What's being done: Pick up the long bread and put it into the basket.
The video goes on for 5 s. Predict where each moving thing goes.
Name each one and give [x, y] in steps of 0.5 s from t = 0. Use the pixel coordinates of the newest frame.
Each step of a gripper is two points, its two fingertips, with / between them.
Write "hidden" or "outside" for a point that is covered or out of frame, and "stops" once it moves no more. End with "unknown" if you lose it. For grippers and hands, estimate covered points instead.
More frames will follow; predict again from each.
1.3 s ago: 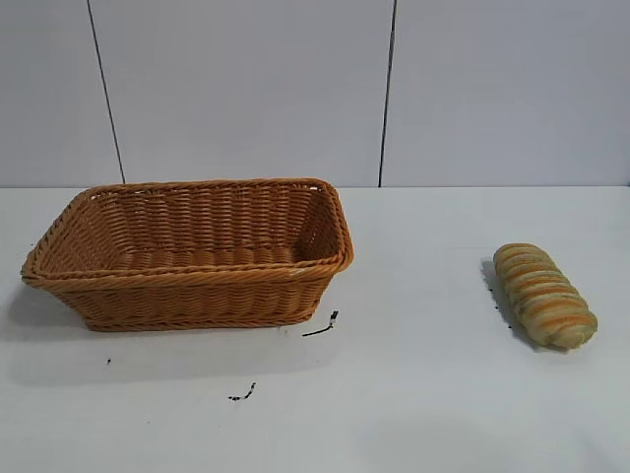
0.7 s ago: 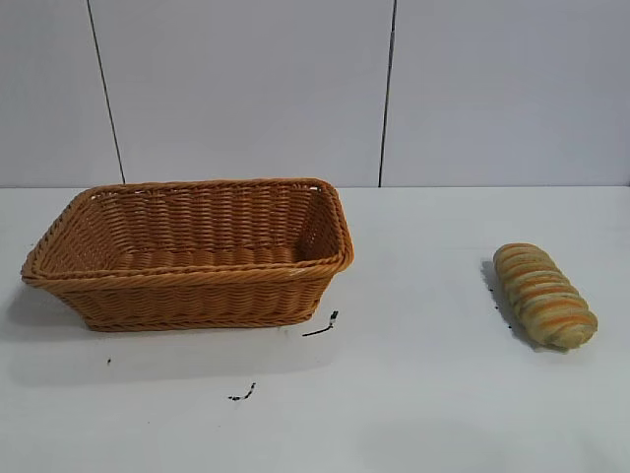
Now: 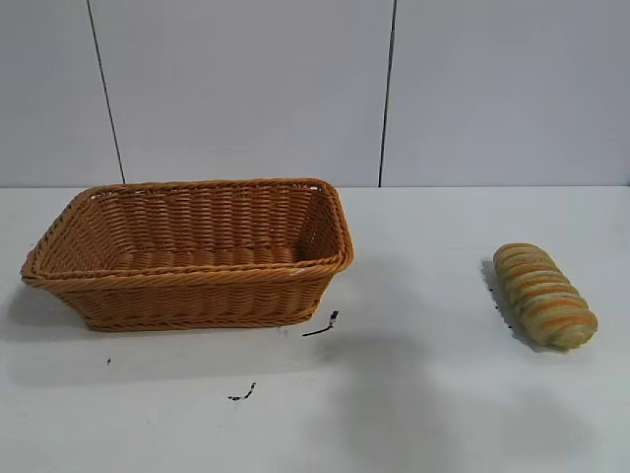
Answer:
long striped bread loaf: [544, 295] [544, 295] [544, 295] [544, 295] [544, 295] [544, 295] [548, 295] [560, 224] [526, 117] [367, 74] [229, 112]
black robot gripper: outside outside [520, 238]/[622, 240] [501, 283]/[598, 282] [497, 299]/[591, 297] [496, 301]/[590, 299] [517, 303]/[579, 298] [543, 231]/[579, 222] [512, 127]/[546, 116] [361, 90]/[386, 77] [234, 133]/[251, 121]

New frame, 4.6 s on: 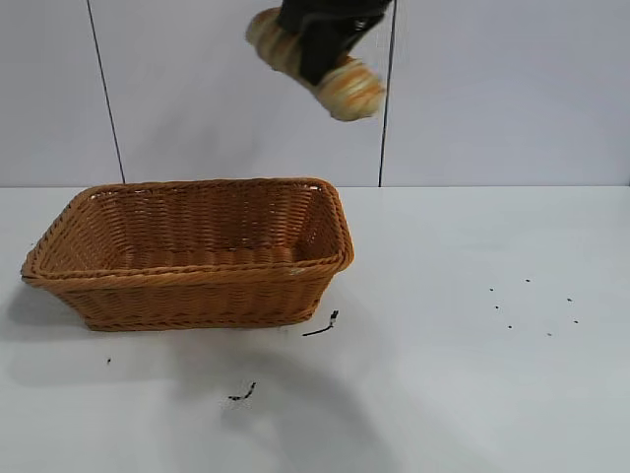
long striped bread loaf: [315, 65] [201, 129] [194, 171] [187, 213] [183, 235] stops
black robot gripper: [311, 84]/[334, 70] [208, 152]/[223, 140] [200, 195]/[214, 183] [192, 238]/[205, 226] [217, 232]/[244, 221] [277, 172]/[334, 165] [359, 121]/[440, 117] [496, 121]/[583, 127] [512, 101]/[594, 107] [585, 63]/[628, 71] outside

